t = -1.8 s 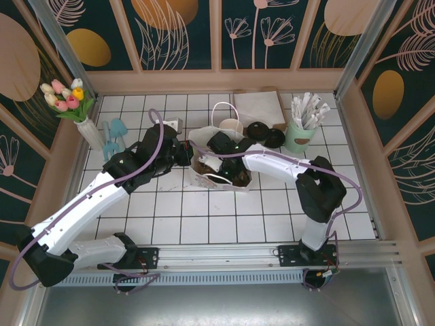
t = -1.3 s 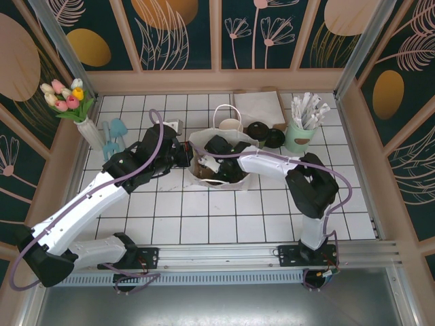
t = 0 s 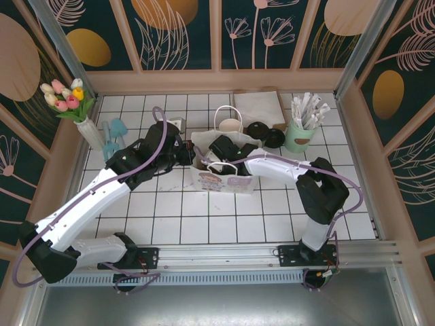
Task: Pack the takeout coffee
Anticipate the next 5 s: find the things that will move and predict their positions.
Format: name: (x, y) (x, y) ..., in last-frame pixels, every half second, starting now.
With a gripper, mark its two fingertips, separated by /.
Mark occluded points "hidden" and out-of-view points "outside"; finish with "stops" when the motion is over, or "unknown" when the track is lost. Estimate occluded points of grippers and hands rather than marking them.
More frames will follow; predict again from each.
white printed paper bag: (224, 162) (224, 162) (224, 163) (222, 163) (222, 163) (222, 161) (223, 161) (224, 160) (221, 159) (217, 158) (215, 160)
brown cardboard cup carrier: (222, 173) (221, 174) (221, 175) (220, 174) (220, 173) (221, 171) (221, 172) (220, 173) (217, 172) (214, 171) (212, 172)
robot's left gripper: (193, 149)/(193, 149) (192, 150)/(193, 150) (191, 150)/(192, 150) (191, 148)/(192, 148) (191, 148)/(192, 148) (191, 146)/(192, 146) (192, 146)/(193, 146) (193, 150)/(193, 150) (195, 149)/(196, 150) (193, 143)/(193, 143) (190, 140)/(191, 140)
robot's right gripper: (224, 176)/(224, 175) (221, 176)/(221, 176) (221, 178)/(221, 178) (218, 175)/(220, 171) (213, 164)/(222, 150) (216, 160)/(232, 136) (239, 139)/(260, 119) (237, 139)/(256, 119) (234, 142)/(246, 126) (228, 140)/(229, 138) (231, 148)/(231, 148)

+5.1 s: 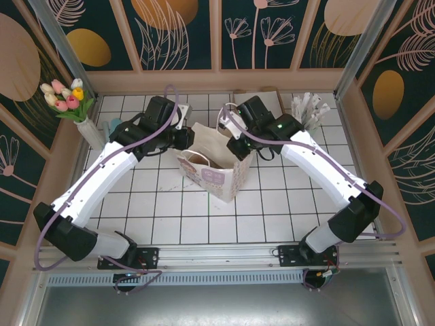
white printed paper bag: (214, 161) (213, 161) (208, 149) (204, 156) (202, 149) (203, 147) (204, 146) stops
brown cardboard cup carrier: (211, 172) (212, 171) (211, 161) (205, 167) (202, 162) (204, 160) (207, 160) stops
robot's left gripper: (189, 137)/(192, 137) (151, 116)/(181, 116) (97, 131)/(129, 122) (114, 151)/(143, 144) (133, 158)/(159, 146) (135, 159)/(159, 146) (135, 157)/(159, 143) (132, 156)/(154, 141) (127, 149)/(145, 132) (134, 144)/(152, 128) (135, 145)/(152, 128)
robot's right gripper: (231, 147)/(231, 146) (233, 145)/(233, 145) (227, 139)/(228, 139) (228, 144)/(228, 144) (225, 141)/(225, 141) (220, 135)/(220, 135) (219, 135)/(221, 134) (208, 129)/(234, 123) (241, 106)/(268, 107) (268, 126)/(290, 134) (258, 127)/(279, 133)

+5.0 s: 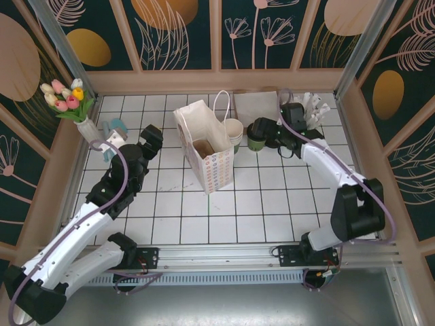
green coffee cup with black lid: (257, 137) (257, 137) (257, 137) (257, 137) (257, 137) (259, 145) (261, 155) (258, 162) stops
robot's left gripper: (135, 145)/(152, 128) (135, 145)/(151, 128) (130, 145)/(145, 127) (128, 147)/(143, 129) (128, 147)/(143, 129) (130, 148)/(146, 129) (136, 147)/(152, 130) (138, 147)/(155, 130) (139, 147)/(156, 131) stops
robot's right gripper: (258, 127)/(279, 133) (253, 127)/(274, 132) (251, 128)/(273, 130) (250, 129)/(271, 131) (250, 130)/(268, 133) (253, 139)/(270, 142) (253, 149)/(271, 151) (250, 158)/(270, 160) (248, 157)/(271, 161) (247, 161)/(270, 164) (248, 162)/(271, 165)

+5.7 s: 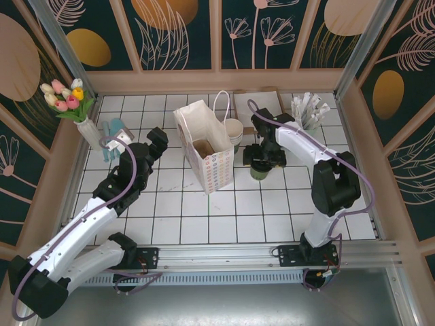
green coffee cup with black lid: (260, 166) (260, 166) (259, 166) (261, 162) (264, 157) (264, 150) (257, 135) (249, 126) (218, 133) (206, 140) (206, 143)
robot's left gripper: (139, 147)/(157, 131) (139, 148)/(157, 132) (139, 148)/(157, 132) (139, 148)/(157, 132) (138, 144)/(158, 129) (128, 124)/(149, 109) (138, 94)/(160, 81) (160, 111)/(179, 101) (167, 121)/(185, 112) (167, 122)/(186, 114) (133, 107)/(155, 95)
robot's right gripper: (250, 165)/(274, 166) (250, 164)/(274, 166) (249, 164)/(273, 166) (249, 164)/(272, 166) (253, 161)/(274, 162) (257, 149)/(279, 150) (253, 136)/(276, 137) (245, 128)/(269, 128) (208, 130)/(231, 126) (200, 141)/(223, 135) (198, 145)/(220, 139)

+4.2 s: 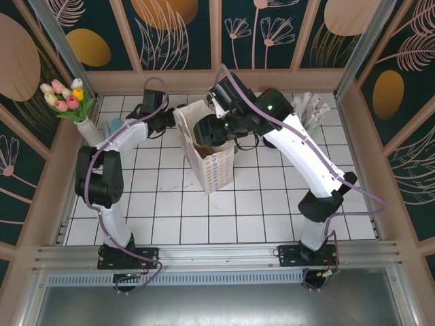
white printed paper bag: (207, 146) (205, 149) (203, 149) (203, 149) (203, 149) (204, 149) (203, 149) (205, 148) (206, 151) (212, 156) (217, 158)
green coffee cup with black lid: (206, 136) (207, 143) (206, 143) (206, 143) (206, 142) (205, 141) (202, 137) (205, 137) (206, 147) (212, 153) (217, 158)
robot's left gripper: (168, 123)/(187, 114) (156, 115)/(177, 107) (136, 112)/(155, 101) (164, 126)/(178, 119) (176, 130)/(190, 123) (179, 127)/(182, 126) (175, 133)/(175, 133) (174, 136)/(174, 136) (182, 137)/(182, 137) (185, 138)/(186, 138) (173, 131)/(189, 132)
robot's right gripper: (202, 137)/(225, 131) (199, 144)/(222, 137) (198, 145)/(220, 138) (199, 146)/(220, 139) (198, 147)/(219, 140) (197, 144)/(218, 137) (196, 140)/(218, 135) (203, 136)/(225, 132) (200, 151)/(221, 144) (209, 161)/(230, 154) (214, 167)/(235, 160)

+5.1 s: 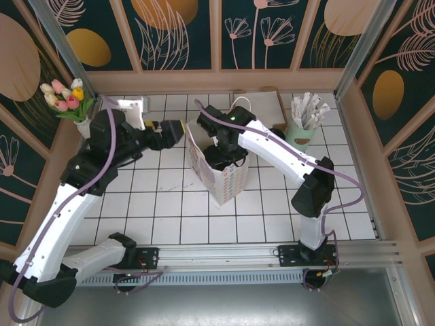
robot's left gripper: (159, 124)/(181, 124) (173, 108)/(197, 114) (171, 100)/(194, 109) (183, 110)/(198, 117) (185, 107)/(200, 117) (187, 110)/(199, 119) (192, 117)/(197, 121) (196, 119)/(196, 119) stops

